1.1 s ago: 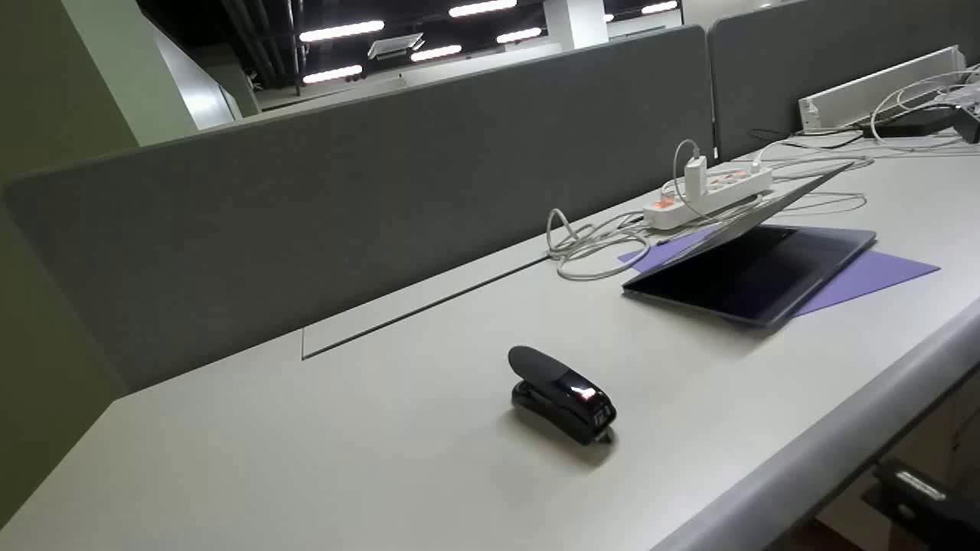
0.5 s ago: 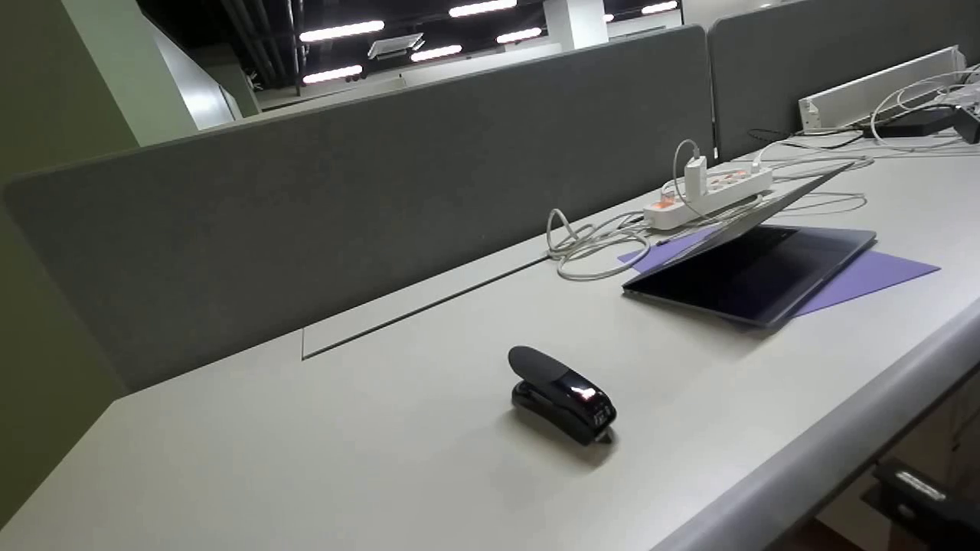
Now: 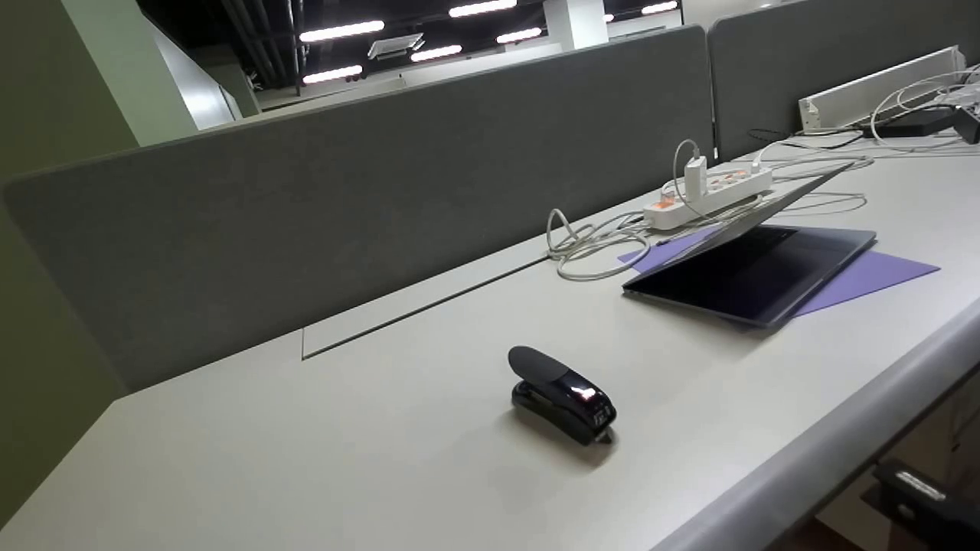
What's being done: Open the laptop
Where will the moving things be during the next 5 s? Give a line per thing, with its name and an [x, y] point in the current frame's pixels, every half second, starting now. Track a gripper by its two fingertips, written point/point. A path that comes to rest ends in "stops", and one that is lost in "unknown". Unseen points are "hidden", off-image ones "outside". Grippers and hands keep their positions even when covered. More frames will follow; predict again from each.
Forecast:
black robot gripper: outside outside outside [823, 116]/[866, 94] [830, 132]/[869, 105] [837, 143]/[871, 113] [848, 179]/[884, 148] [833, 204]/[867, 174] [813, 217]/[847, 187] [798, 221]/[835, 191] [778, 214]/[820, 185]

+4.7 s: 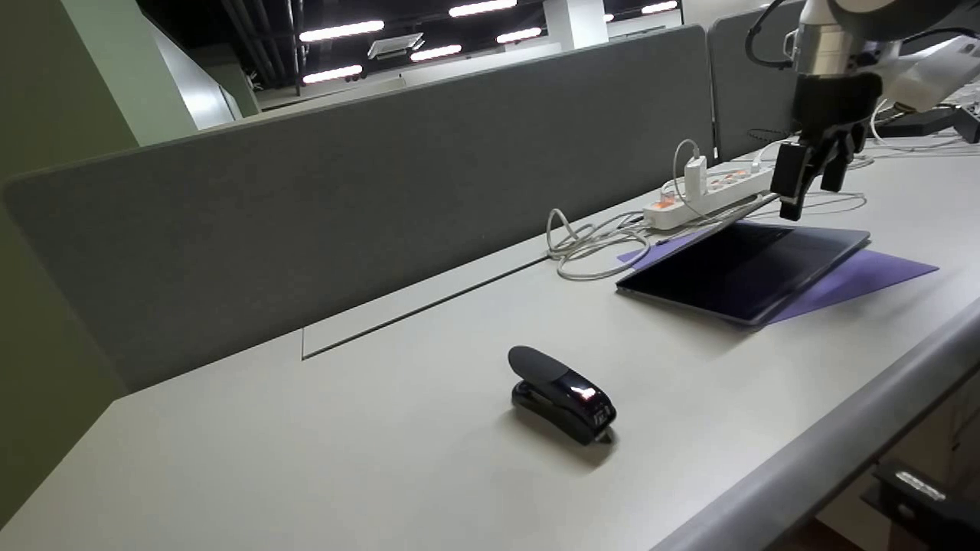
gray laptop: [744, 256] [736, 253] [732, 248] [729, 241] [729, 242] [729, 242] [726, 241] [720, 235] [713, 230] [708, 227] [701, 225]
black robot gripper: [789, 219]/[830, 190] [768, 209]/[811, 181] [755, 188]/[799, 162] [751, 162]/[798, 138] [755, 165]/[802, 139] [748, 177]/[795, 151] [725, 183]/[770, 159] [704, 171]/[750, 148] [687, 155]/[734, 134] [672, 146]/[718, 129] [655, 139]/[695, 126]

